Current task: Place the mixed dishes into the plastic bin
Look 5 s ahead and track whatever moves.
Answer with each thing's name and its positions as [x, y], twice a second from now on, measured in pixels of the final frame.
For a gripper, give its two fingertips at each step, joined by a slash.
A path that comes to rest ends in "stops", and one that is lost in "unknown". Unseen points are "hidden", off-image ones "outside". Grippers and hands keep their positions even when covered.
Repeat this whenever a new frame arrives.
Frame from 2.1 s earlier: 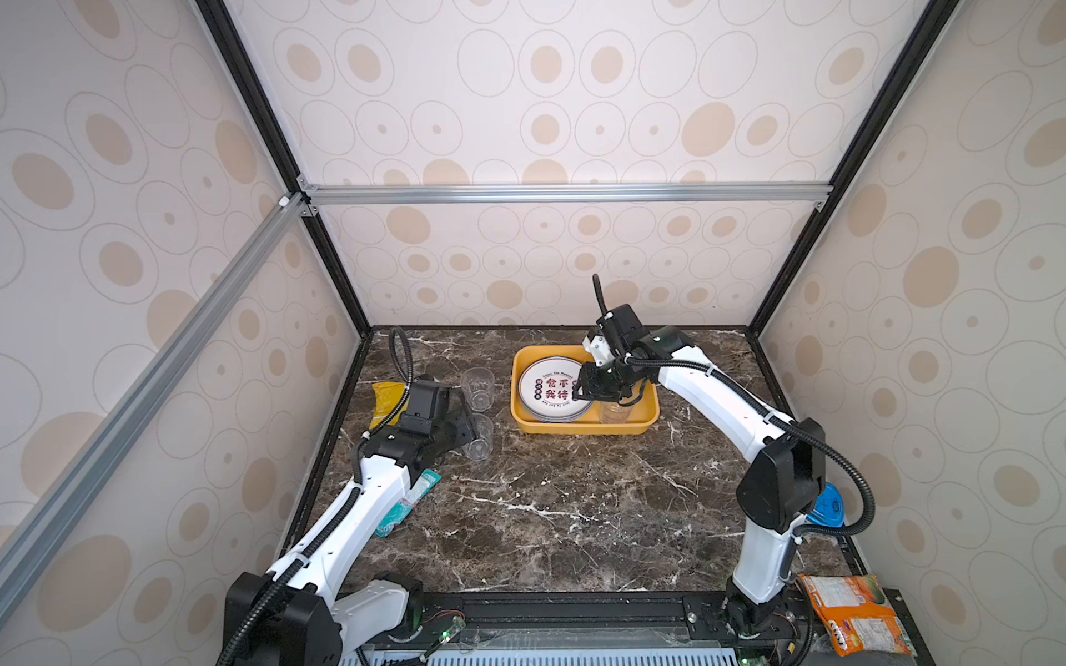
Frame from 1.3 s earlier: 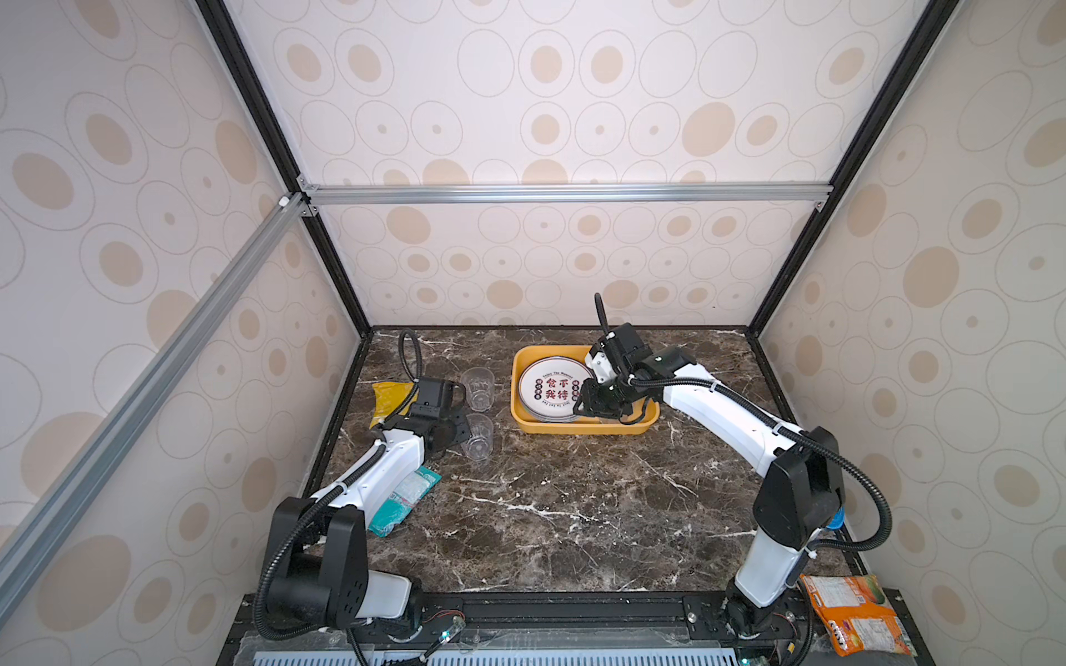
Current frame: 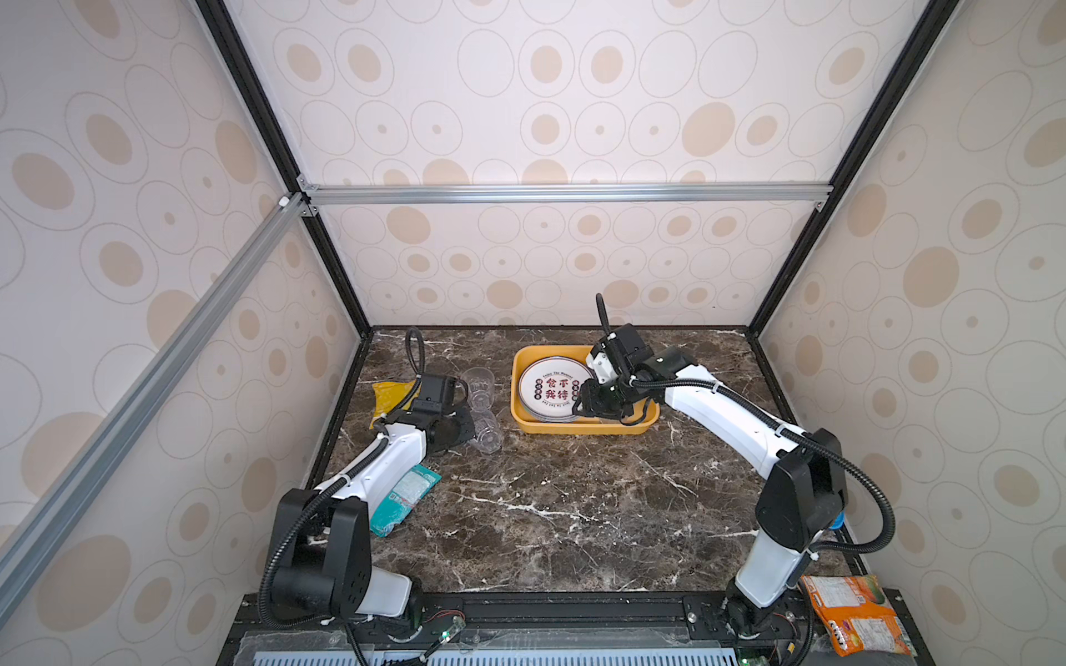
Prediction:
clear plastic cup: [485, 433] [507, 429] [540, 425] [552, 426] [555, 426] [556, 427] [553, 426] [560, 415] [582, 401] [614, 386] [617, 385]
robot's left gripper: [462, 431]/[464, 430] [485, 423]/[487, 423] [519, 422]/[521, 422] [533, 421]/[535, 420] [534, 420]/[536, 420] [534, 420]/[536, 419] [534, 411]/[541, 410] [526, 402]/[546, 400] [523, 393]/[552, 389] [527, 399]/[558, 394] [525, 403]/[555, 398]
robot's right gripper: [571, 410]/[587, 411] [575, 409]/[591, 411] [567, 405]/[584, 406] [554, 406]/[569, 406] [555, 409]/[568, 408] [558, 411]/[565, 411] [563, 413]/[566, 412] [570, 408]/[571, 408] [603, 389]/[604, 389] [635, 372]/[636, 372] [638, 375]/[639, 375]

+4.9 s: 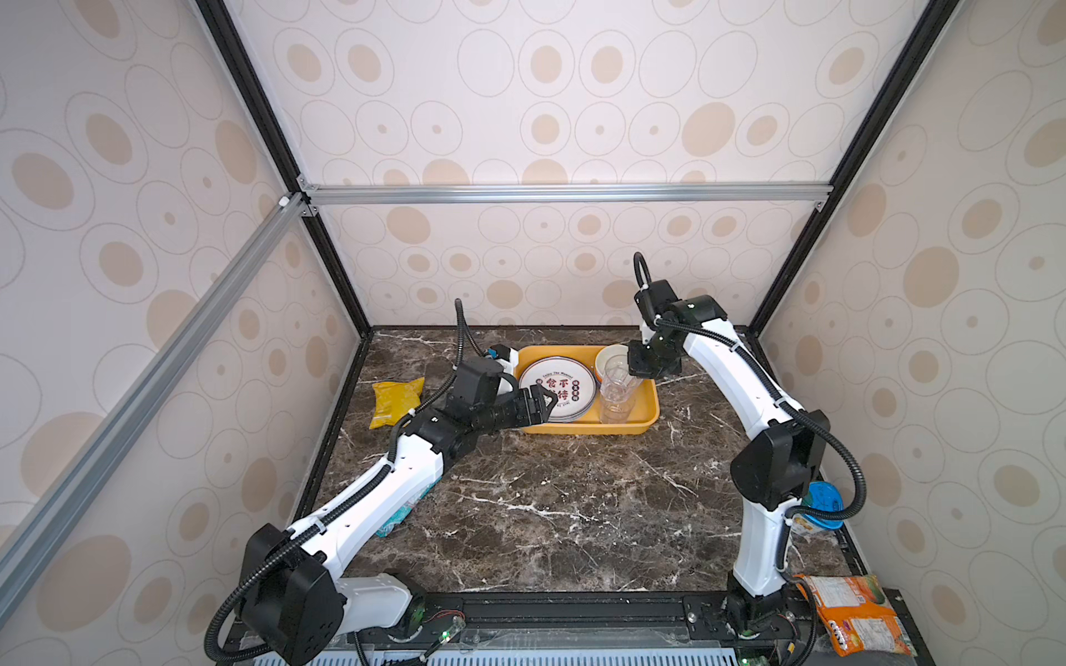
robot's left gripper: [526, 402]/[555, 398] [523, 404]/[553, 399] [522, 406]/[551, 400] [522, 406]/[551, 400] [521, 406]/[550, 400] [499, 400]/[527, 391] [455, 395]/[493, 380] [437, 394]/[467, 379] [448, 383]/[468, 373] [458, 381]/[466, 378] [462, 382]/[464, 381]
robot's right gripper: [638, 373]/[639, 373] [638, 377]/[639, 377] [639, 382]/[640, 382] [637, 388]/[638, 388] [633, 387]/[639, 388] [633, 378]/[645, 380] [614, 389]/[635, 393] [587, 415]/[603, 415] stops

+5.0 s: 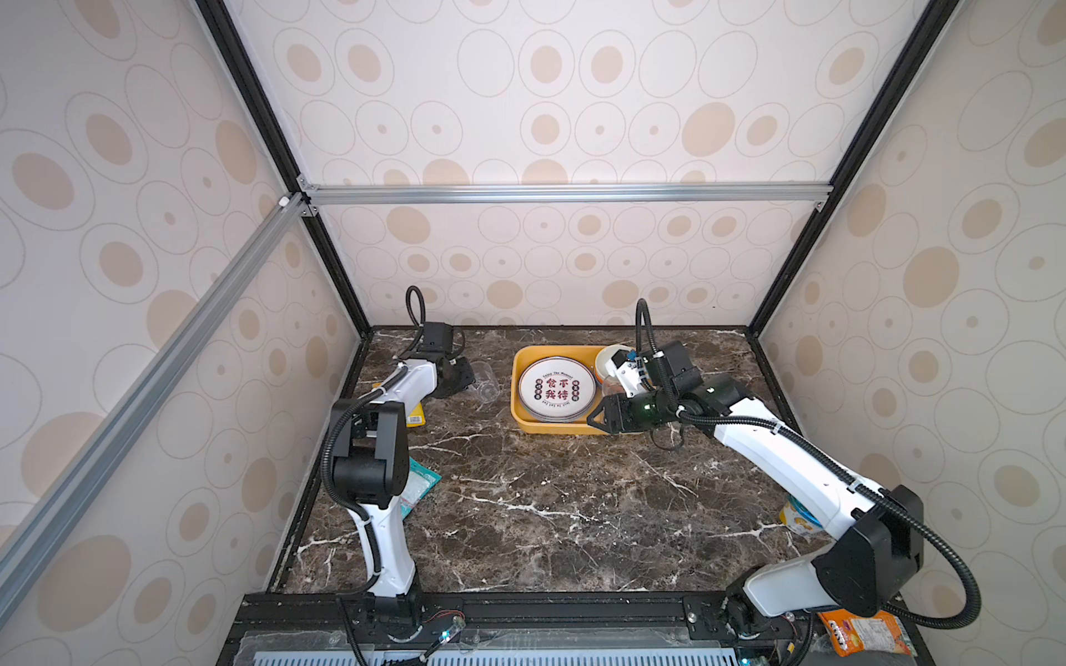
clear plastic cup: [483, 383] [483, 375] [500, 377] [534, 390] [564, 403] [574, 407] [574, 407] [570, 409] [567, 409] [573, 405] [595, 393]
robot's left gripper: [462, 382]/[464, 381] [461, 374]/[463, 373] [475, 375]/[477, 374] [515, 388]/[517, 388] [547, 402]/[550, 402] [554, 403]/[556, 403] [555, 401]/[557, 401] [555, 398]/[557, 398] [558, 388]/[568, 388] [547, 381]/[574, 379] [522, 385]/[559, 381]
robot's right gripper: [587, 420]/[602, 420] [589, 416]/[605, 416] [592, 403]/[611, 403] [593, 395]/[612, 396] [586, 393]/[605, 395] [574, 392]/[591, 393] [575, 396]/[588, 396] [579, 397]/[587, 397] [583, 405]/[585, 405] [590, 402]/[592, 402] [615, 389]/[616, 389]

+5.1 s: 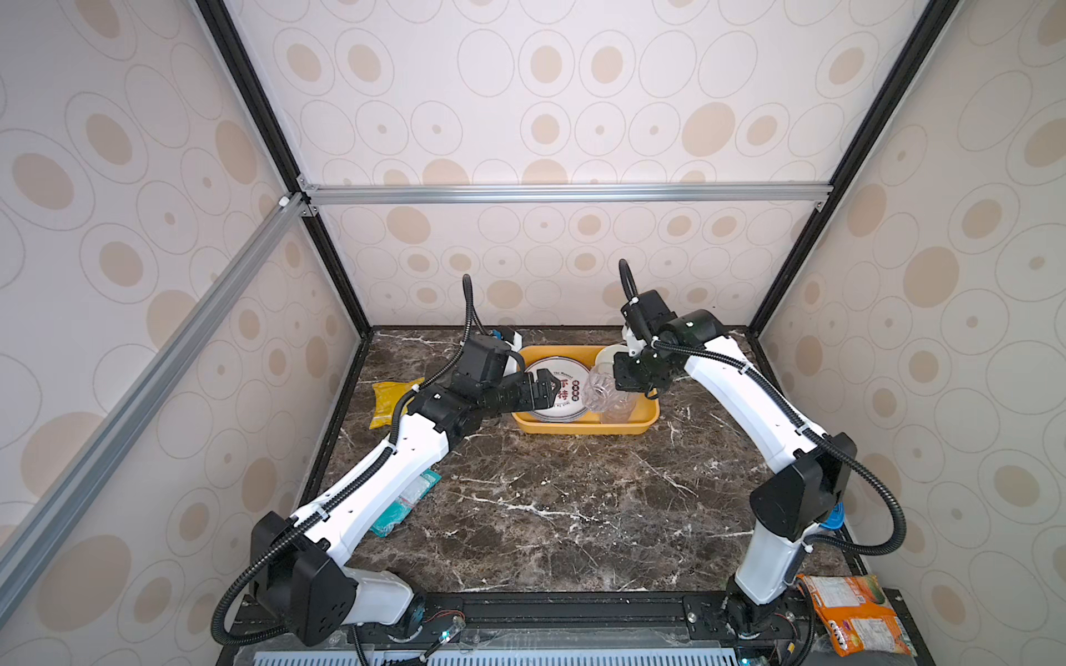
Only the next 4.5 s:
robot's left gripper: [519, 389]/[558, 384] [519, 401]/[558, 395] [520, 404]/[556, 397] [518, 406]/[554, 398] [515, 407]/[551, 399] [512, 407]/[548, 399] [487, 392]/[527, 382] [415, 397]/[463, 390] [385, 439]/[428, 427] [389, 430]/[432, 421]
robot's right gripper: [620, 384]/[622, 384] [644, 370]/[646, 370] [643, 371]/[644, 371] [641, 375]/[643, 375] [638, 378]/[643, 378] [635, 372]/[645, 373] [641, 363]/[682, 368] [691, 402]/[739, 411] [696, 433]/[741, 441] [684, 425]/[727, 429]

